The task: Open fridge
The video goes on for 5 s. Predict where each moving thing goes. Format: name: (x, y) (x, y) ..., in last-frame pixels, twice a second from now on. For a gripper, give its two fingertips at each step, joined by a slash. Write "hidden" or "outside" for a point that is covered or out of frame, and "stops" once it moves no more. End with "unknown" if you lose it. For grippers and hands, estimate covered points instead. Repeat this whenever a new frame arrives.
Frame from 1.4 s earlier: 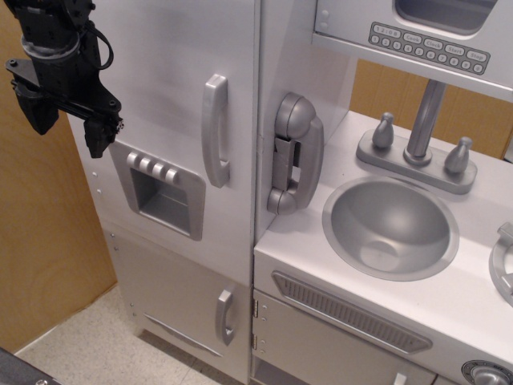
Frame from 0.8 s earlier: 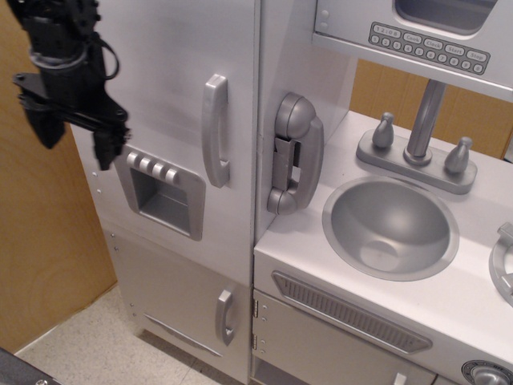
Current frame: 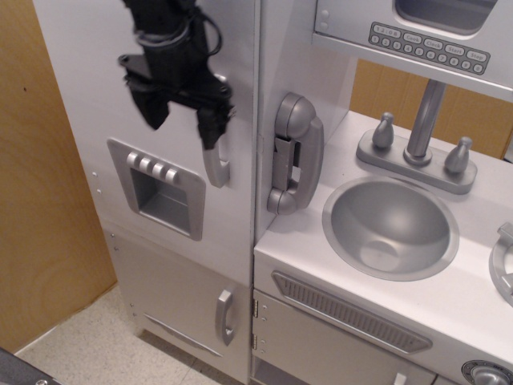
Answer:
silver fridge door with ice dispenser: (159, 128) (159, 128) (159, 128) (141, 139) (123, 149) (110, 154) (112, 153) (112, 153) (102, 158) (76, 170) (50, 181)
black robot gripper: (155, 130)/(209, 149) (171, 121)/(225, 141) (188, 122)/(218, 133) (141, 145)/(169, 159) (100, 173)/(135, 196) (86, 212)/(137, 250) (144, 262)/(196, 305) (188, 215)/(242, 245) (183, 193)/(239, 218) (123, 203)/(178, 231) (63, 213)/(116, 244)

